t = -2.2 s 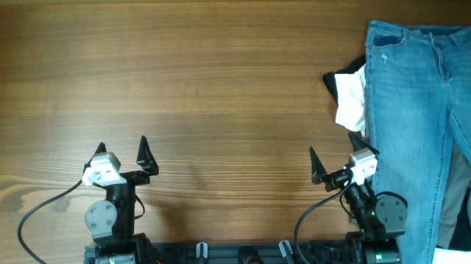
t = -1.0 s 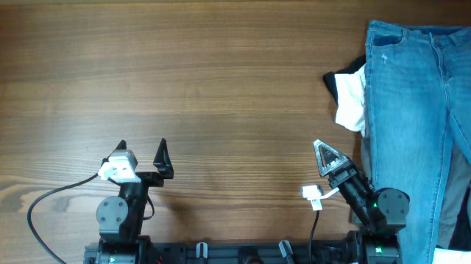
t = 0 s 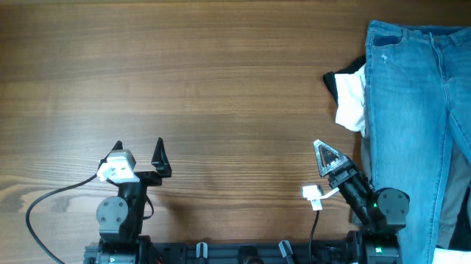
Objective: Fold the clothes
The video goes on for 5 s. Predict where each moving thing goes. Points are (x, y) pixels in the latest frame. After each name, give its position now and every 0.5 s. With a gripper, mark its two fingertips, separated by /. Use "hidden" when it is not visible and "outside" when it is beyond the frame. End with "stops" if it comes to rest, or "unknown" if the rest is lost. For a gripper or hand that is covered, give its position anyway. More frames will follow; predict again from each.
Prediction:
robot's left gripper: (122, 142)/(159, 139) (122, 142)/(159, 139) (122, 142)/(159, 139) (122, 142)/(159, 139) (122, 142)/(159, 139) (122, 142)/(159, 139) (122, 142)/(159, 139) (122, 142)/(159, 139) (122, 142)/(159, 139) (127, 141)/(164, 140) (142, 139)/(175, 143)
robot's right gripper: (321, 148)/(312, 146) (321, 148)/(312, 146) (321, 148)/(312, 146) (315, 152)/(310, 146) (295, 171)/(292, 160) (295, 171)/(289, 163) (291, 160)/(287, 173) (293, 156)/(290, 180) (291, 160)/(294, 170) (278, 198)/(287, 169) (278, 200)/(290, 158)

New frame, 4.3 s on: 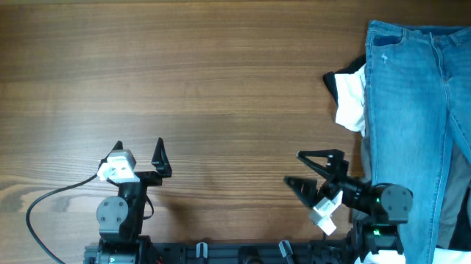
robot's left gripper: (122, 142)/(160, 139) (134, 140)/(169, 141) (144, 135)/(178, 144) (147, 138)/(180, 147) (147, 138)/(181, 147) (144, 131)/(176, 134) (144, 94)/(177, 79) (151, 99)/(182, 83) (150, 103)/(182, 88) stops
robot's right gripper: (281, 180)/(293, 160) (277, 212)/(284, 175) (281, 209)/(289, 163) (283, 194)/(295, 151) (305, 120)/(337, 98) (324, 92)/(362, 92) (332, 62)/(368, 70) (344, 49)/(382, 60) (365, 59)/(387, 67) (368, 50)/(396, 59) (362, 66)/(384, 72)

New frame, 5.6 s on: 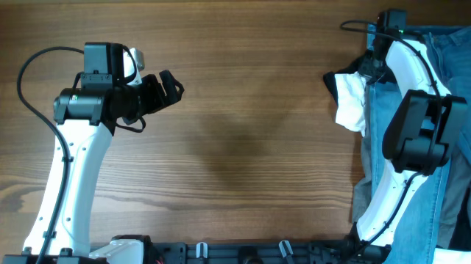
blue jeans: (421, 126) (411, 109) (250, 157) (225, 155) (199, 153) (173, 151) (147, 150) (136, 150) (130, 150) stops
robot's left gripper: (150, 103)/(182, 88) (132, 91)/(164, 70) (33, 104)/(74, 80) (68, 91)/(98, 75) (164, 84)/(165, 84) (164, 85)/(164, 85) (87, 98)/(87, 98) (16, 126)/(18, 121) (49, 63)/(56, 55) (97, 90)/(109, 80) (99, 106)/(117, 94)
robot's right gripper: (378, 76)/(379, 76) outside (159, 106)/(175, 89) (219, 58)/(258, 44) (273, 59)/(315, 53) (266, 79)/(302, 74) (272, 81)/(309, 76) (294, 67)/(331, 72) (292, 74)/(316, 80) (291, 74)/(317, 78) (291, 85)/(310, 88)

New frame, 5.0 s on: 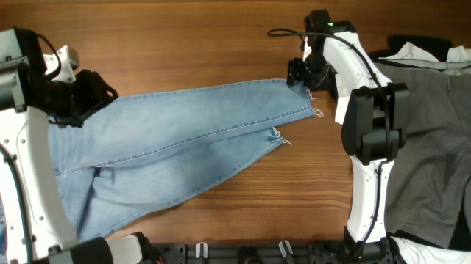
blue jeans: (130, 150) (133, 142) (141, 136) (141, 136) (141, 136) (141, 136) (154, 129) (162, 125) stops
robot's left gripper: (99, 106)/(117, 94) (94, 110)/(118, 95) (92, 110)/(119, 94) (92, 110)/(119, 94) (92, 110)/(119, 93) (92, 110)/(119, 93) (91, 109)/(119, 93) (69, 118)/(106, 94) (38, 194)/(51, 152) (53, 243)/(46, 216) (55, 254)/(48, 232)
robot's right gripper: (291, 85)/(310, 88) (288, 59)/(288, 59) (308, 26)/(324, 35) (290, 84)/(307, 86) (278, 107)/(290, 107) (280, 110)/(280, 110) (340, 41)/(352, 47) (327, 45)/(341, 50) (314, 57)/(330, 61) (314, 58)/(334, 64) (315, 58)/(338, 64)

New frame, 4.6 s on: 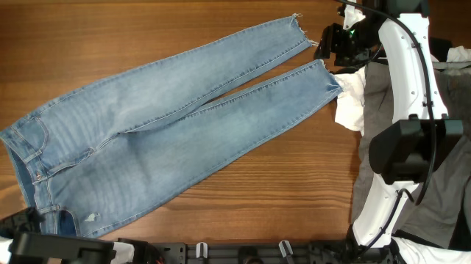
blue jeans: (162, 125) (162, 125) (162, 125) (162, 124) (163, 122) (165, 120) (165, 120) (167, 118) (173, 114) (181, 109) (174, 111)
robot's left gripper: (51, 247)/(44, 222) (51, 256)/(44, 234) (56, 257)/(50, 237) (47, 242)/(46, 241) (57, 229)/(56, 229) (51, 226)/(50, 225) (50, 226)/(50, 225) (50, 220)/(50, 219) (23, 211)/(23, 210) outside outside
robot's right gripper: (314, 58)/(334, 64) (315, 58)/(338, 64) (317, 59)/(341, 65) (317, 60)/(342, 66) (349, 60)/(367, 69) (328, 91)/(338, 98) (322, 91)/(332, 99) (330, 94)/(330, 94) (369, 56)/(369, 56) (379, 46)/(379, 46) (309, 43)/(309, 43)

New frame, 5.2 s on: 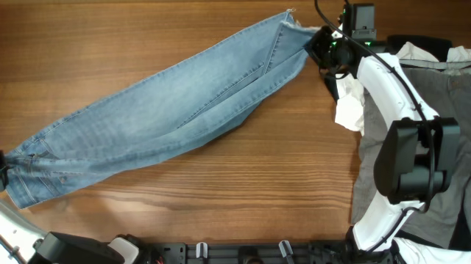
blue jeans: (168, 114) (168, 114) (168, 114) (168, 112) (162, 110) stops
robot's left gripper: outside outside outside (0, 166)/outside outside (2, 156)/(2, 153) (14, 166)/(14, 163) (27, 179)/(27, 155) outside outside (4, 153)/(13, 118)
robot's right gripper: (304, 42)/(311, 50) (308, 58)/(322, 59) (292, 52)/(305, 59) (306, 47)/(306, 48) (312, 3)/(312, 3) (295, 23)/(295, 23) (299, 8)/(299, 11) (285, 28)/(299, 48) outside (305, 39)/(335, 49) (298, 35)/(324, 42)

